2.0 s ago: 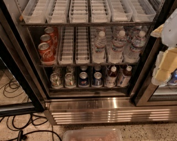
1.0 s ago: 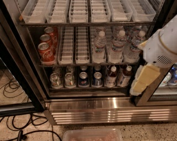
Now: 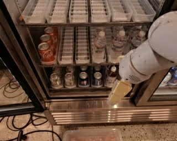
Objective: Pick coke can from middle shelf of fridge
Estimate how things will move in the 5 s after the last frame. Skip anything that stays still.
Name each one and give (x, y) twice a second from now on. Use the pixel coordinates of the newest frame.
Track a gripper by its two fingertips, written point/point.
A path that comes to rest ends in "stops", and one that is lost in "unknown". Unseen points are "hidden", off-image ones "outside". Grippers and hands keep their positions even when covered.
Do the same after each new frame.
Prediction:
white gripper with yellow fingers: (109, 104)/(118, 58) (88, 105)/(102, 62) (72, 100)/(88, 60) (61, 97)/(79, 59) (58, 96)/(78, 59) (53, 97)/(77, 58) (52, 84)/(85, 49) (51, 76)/(88, 48) (51, 76)/(88, 48) (51, 75)/(86, 48) (48, 72)/(79, 50)

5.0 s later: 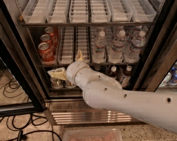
white gripper with yellow fingers: (48, 72)/(79, 50) (44, 70)/(72, 50) (44, 68)/(69, 53) (43, 65)/(58, 55) (36, 67)/(57, 54) (30, 68)/(58, 52) (29, 67)/(58, 50) (32, 65)/(60, 48) (38, 58)/(59, 46) (38, 57)/(58, 47) (39, 56)/(54, 48)

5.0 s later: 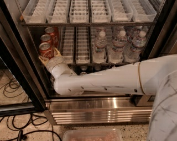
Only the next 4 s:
red Coca-Cola can: (47, 53) (47, 53) (46, 53) (46, 52) (41, 49) (44, 52) (51, 59) (53, 60) (61, 58)
red Coca-Cola can: (48, 44) (48, 44) (48, 44) (48, 45) (48, 46) (47, 49) (46, 53) stops
red Coca-Cola can: (51, 37) (51, 37) (51, 37) (51, 38) (51, 39) (50, 41) (50, 44) stops
red Coca-Cola can: (53, 31) (53, 31) (53, 31) (53, 32) (53, 33) (52, 34) (51, 37) stops
white gripper with yellow fingers: (39, 56)/(54, 48) (38, 57)/(54, 48) (38, 57)/(53, 48) (36, 55)/(52, 47) (31, 51)/(48, 43) (34, 54)/(50, 45) (42, 62)/(56, 52) (44, 64)/(59, 52) (52, 62)/(66, 49)

